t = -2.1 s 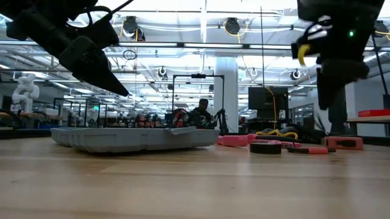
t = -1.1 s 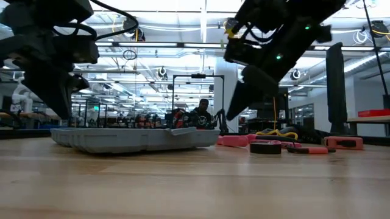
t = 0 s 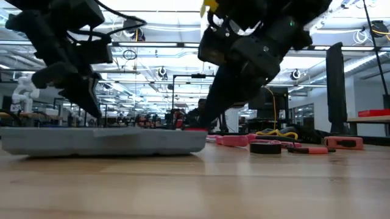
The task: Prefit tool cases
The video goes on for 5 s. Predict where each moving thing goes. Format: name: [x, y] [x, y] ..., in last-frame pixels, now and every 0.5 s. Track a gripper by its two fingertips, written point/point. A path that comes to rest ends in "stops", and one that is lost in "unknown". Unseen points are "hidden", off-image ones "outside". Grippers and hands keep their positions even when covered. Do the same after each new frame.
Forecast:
black tape roll: [266, 148] [266, 148] [266, 148] [265, 146] [251, 131] [186, 88] [184, 127] [181, 130] stops
robot's left gripper: [99, 114]/[99, 114] [109, 68]/[109, 68] [108, 61]/[108, 61] [107, 62]/[107, 62] [107, 67]/[106, 67] [105, 79]/[105, 79] stops
robot's right gripper: [198, 124]/[198, 124] [236, 101]/[236, 101] [268, 107]/[266, 108] [268, 162]/[265, 158] [244, 118]/[244, 118] [182, 90]/[182, 90] [180, 126]/[180, 126] [182, 126]/[181, 128] [189, 108]/[188, 111] [177, 125]/[177, 125] [172, 111]/[172, 111]

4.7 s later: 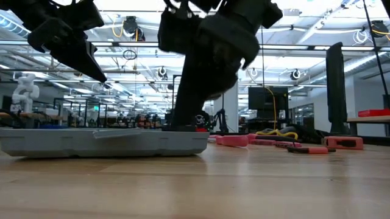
gray plastic tool case: [103, 142] [103, 142] [103, 142] [95, 142] [91, 142] [91, 143] [82, 142] [81, 142] [84, 144] stops
black tape roll: [179, 130] [179, 130] [179, 130] [174, 131] [172, 131] [172, 132] [164, 134] hidden hidden hidden hidden
robot's left gripper: [105, 79]/[105, 79] [105, 79]/[104, 79] [102, 78]/[101, 77] [102, 77]/[101, 77] [102, 77]/[101, 77] [102, 77]/[101, 77] [102, 77]/[101, 77] [102, 77]/[101, 77] [107, 74]/[107, 74] [127, 54]/[127, 54] [135, 60]/[135, 60]
robot's right gripper: [172, 124]/[172, 124] [164, 112]/[164, 112] [180, 106]/[180, 106] [151, 127]/[151, 127] [157, 110]/[157, 110] [158, 125]/[158, 125] [158, 151]/[158, 151] [151, 131]/[151, 131] [166, 75]/[166, 75] [207, 58]/[208, 58] [207, 104]/[212, 106]

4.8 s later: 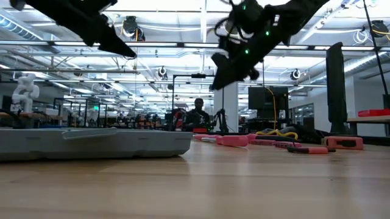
pink-handled hammer: [206, 137] [206, 137] [206, 137] [207, 136] [210, 136] [214, 136] [217, 137] stops
pink bit holder: [263, 142] [263, 142] [263, 142] [263, 142] [263, 142] [260, 142] [256, 142] stops
robot's left gripper: [135, 54]/[135, 54] [135, 64]/[135, 64] [127, 76]/[127, 76] [135, 46]/[135, 46] outside outside outside outside stops
robot's right gripper: [212, 88]/[215, 88] [189, 124]/[195, 125] [196, 136]/[200, 136] [199, 136]/[199, 136] [200, 137]/[202, 137] [199, 122]/[202, 122] [203, 138]/[205, 138] [207, 136]/[207, 136] [205, 142]/[206, 142] [203, 137]/[203, 137] [197, 123]/[197, 123]

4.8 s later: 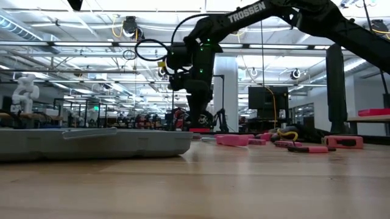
pink-handled hammer: [219, 137] [219, 137] [219, 137] [219, 137] [219, 137] [219, 137] [219, 137] [219, 137] [205, 121] [182, 95] [155, 93]
robot's left gripper: outside outside outside outside [138, 15]/[138, 14] [185, 69]/[186, 70] [203, 117]/[203, 118] [201, 139]/[201, 140] [198, 126]/[198, 126] [170, 94]/[169, 93] [125, 89]/[125, 88]
robot's right gripper: [195, 123]/[195, 123] [198, 128]/[199, 128] [202, 138]/[202, 138] [204, 135]/[205, 135] [220, 97]/[220, 98] [244, 27]/[245, 30] [305, 29]/[305, 34] [310, 39]/[311, 44] [293, 41]/[293, 45] [289, 42]/[289, 45] [287, 58]/[288, 59]

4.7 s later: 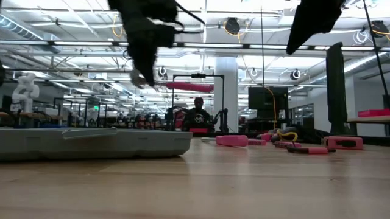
gray plastic tool case: [84, 144] [86, 143] [89, 143] [92, 142] [95, 141] [110, 141] [104, 140] [91, 140] [78, 139] stops
pink-handled hammer: [172, 84] [143, 100] [113, 115] [95, 125] [95, 126] [100, 126] [102, 126] [102, 126] [101, 127] [101, 131] hidden
robot's left gripper: [150, 82]/[150, 81] [100, 104]/[100, 103] [62, 125]/[62, 125] [68, 128]/[68, 128] [77, 128]/[77, 128] [78, 127]/[80, 125] [62, 106]/[63, 102] [58, 128]/[59, 129] [96, 109]/[99, 109] [93, 138]/[94, 140] [136, 56]/[138, 52]
robot's right gripper: [288, 51]/[289, 52] [279, 55]/[280, 56] [272, 56]/[273, 57] [272, 56]/[273, 57] [270, 55]/[272, 56] [270, 55]/[272, 56] [270, 55]/[272, 56] [271, 55]/[272, 56] [271, 55]/[272, 56] [271, 55]/[273, 56] [268, 54]/[270, 56]

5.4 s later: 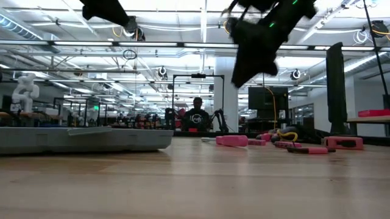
pink-handled wrench: [225, 141] [225, 141] [224, 137] [209, 121] [153, 114] [121, 108] [154, 95] [181, 90] [191, 86] stops
robot's left gripper: [126, 25]/[128, 21] [125, 29]/[127, 27] [121, 42]/[122, 41] [121, 33]/[122, 30] outside [96, 21]/[99, 17] [34, 88]/[35, 88] [36, 122]/[36, 122] [34, 113]/[34, 113] [51, 130]/[51, 130] [66, 110]/[66, 110]
robot's right gripper: [231, 82]/[234, 86] [209, 130]/[215, 131] [220, 162]/[221, 161] [204, 112]/[204, 112] [141, 100]/[141, 100] [98, 104]/[98, 104] [148, 94]/[148, 94] [177, 91]/[177, 91] [187, 87]/[187, 87] [185, 87]/[185, 87] [179, 85]/[179, 85]

